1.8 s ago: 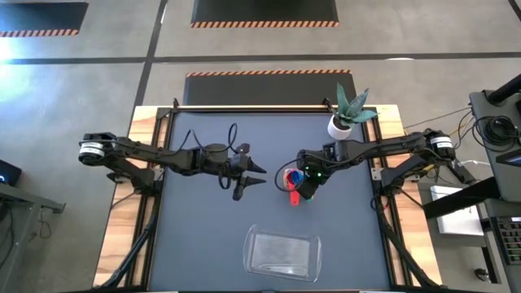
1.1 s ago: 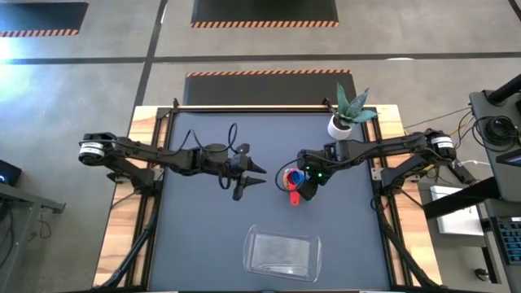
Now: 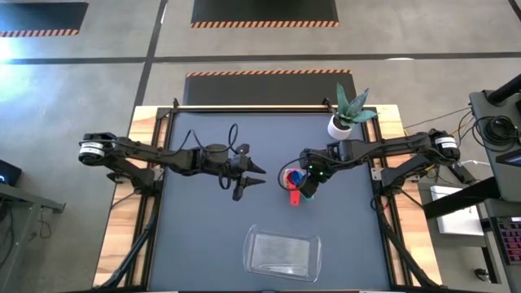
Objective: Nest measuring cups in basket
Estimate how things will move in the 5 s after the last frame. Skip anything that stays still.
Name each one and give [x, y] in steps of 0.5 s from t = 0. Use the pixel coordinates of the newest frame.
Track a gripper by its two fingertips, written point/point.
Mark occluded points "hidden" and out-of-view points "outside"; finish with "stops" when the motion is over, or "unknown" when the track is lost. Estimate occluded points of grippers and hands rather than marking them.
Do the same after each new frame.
robot's right gripper: [304, 184]/[308, 180] [306, 179]/[306, 179] [298, 184]/[298, 184] [306, 185]/[306, 185] [306, 189]/[307, 188] [307, 188]/[312, 183] [309, 183]/[316, 176] [307, 184]/[314, 177] [293, 191]/[298, 181] [291, 206]/[292, 201] [301, 197]/[302, 194]

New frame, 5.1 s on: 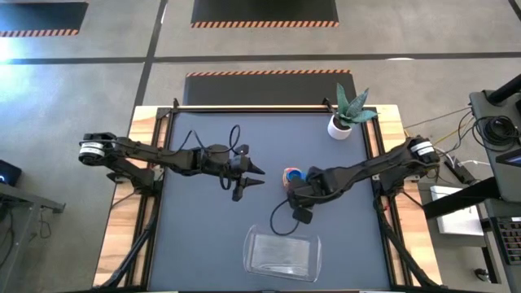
robot's right gripper: [301, 198]/[302, 195] [309, 174]/[313, 166] [320, 165]/[326, 157] [318, 168]/[324, 160] [317, 171]/[322, 163] [315, 183]/[320, 174] [314, 169]/[320, 161] [314, 178]/[319, 170] [306, 190]/[311, 181] [302, 192]/[309, 181] [300, 194]/[312, 179]

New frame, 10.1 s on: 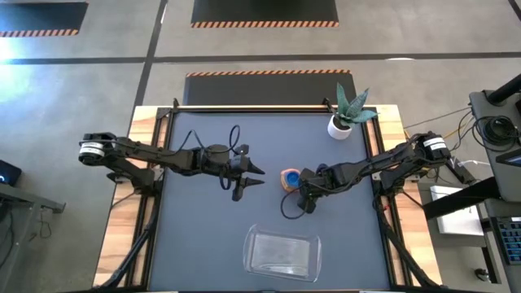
blue measuring cup: [297, 181] [297, 181] [297, 181] [297, 181] [297, 181] [297, 182] [295, 183] [295, 183] [295, 182] [296, 186] [295, 193]
red measuring cup: [296, 183] [296, 183] [296, 183] [296, 183] [296, 183] [296, 183] [294, 184] [294, 184] [294, 183] [294, 187] [293, 193]
orange measuring cup: [295, 183] [295, 183] [295, 183] [295, 183] [295, 183] [294, 183] [291, 185] [291, 185] [291, 184] [292, 187] [290, 194]
robot's left gripper: [265, 174]/[265, 181] [265, 174]/[265, 181] [265, 174]/[265, 181] [264, 172]/[264, 179] [264, 173]/[263, 180] [264, 173]/[263, 180] [264, 173]/[263, 180] [264, 173]/[263, 180] [263, 172]/[263, 180] [261, 170]/[260, 177] [248, 166]/[247, 173]

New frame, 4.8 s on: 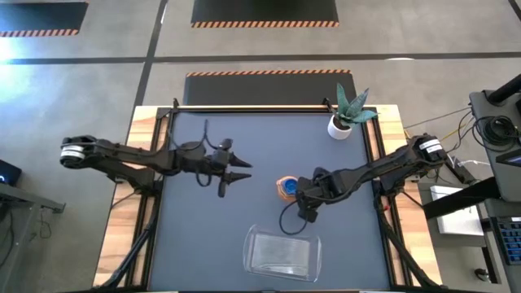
blue measuring cup: [296, 190] [292, 197] [288, 217] [284, 236] [282, 245] [282, 247] stops
red measuring cup: [295, 190] [290, 198] [286, 217] [282, 237] [280, 246] stops
orange measuring cup: [292, 191] [287, 199] [283, 218] [279, 238] [278, 247] stops
robot's left gripper: [253, 168]/[253, 175] [247, 165]/[247, 172] [247, 163]/[247, 171] [247, 165]/[247, 173] [247, 166]/[247, 173] [247, 166]/[247, 173] [249, 167]/[248, 174] [249, 166]/[248, 174] [242, 153]/[240, 161] [219, 144]/[218, 150] [208, 152]/[208, 152]
robot's right gripper: [304, 198]/[307, 193] [299, 207]/[301, 201] [294, 235]/[296, 229] [291, 250]/[292, 243] [293, 253]/[294, 246] [293, 256]/[295, 245] [291, 264]/[293, 248] [289, 250]/[289, 235] [303, 219]/[302, 205] [323, 179]/[323, 173] [329, 179]/[329, 179]

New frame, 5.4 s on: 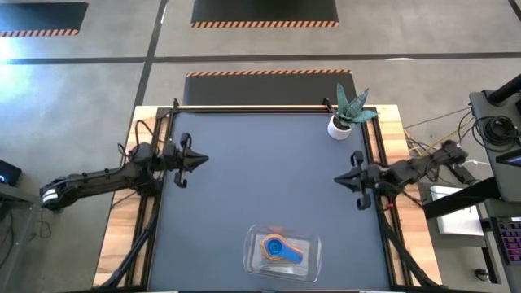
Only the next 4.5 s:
robot's left gripper: [209, 158]/[209, 158] [214, 165]/[214, 165] [217, 168]/[217, 168] [217, 165]/[217, 165] [219, 163]/[219, 163] [222, 159]/[222, 159] [229, 150]/[229, 150] [249, 122]/[249, 122] [277, 61]/[277, 61] [216, 102]/[216, 102]
robot's right gripper: [334, 181]/[334, 181] [331, 185]/[331, 185] [327, 189]/[327, 189] [327, 191]/[327, 191] [331, 190]/[331, 190] stops

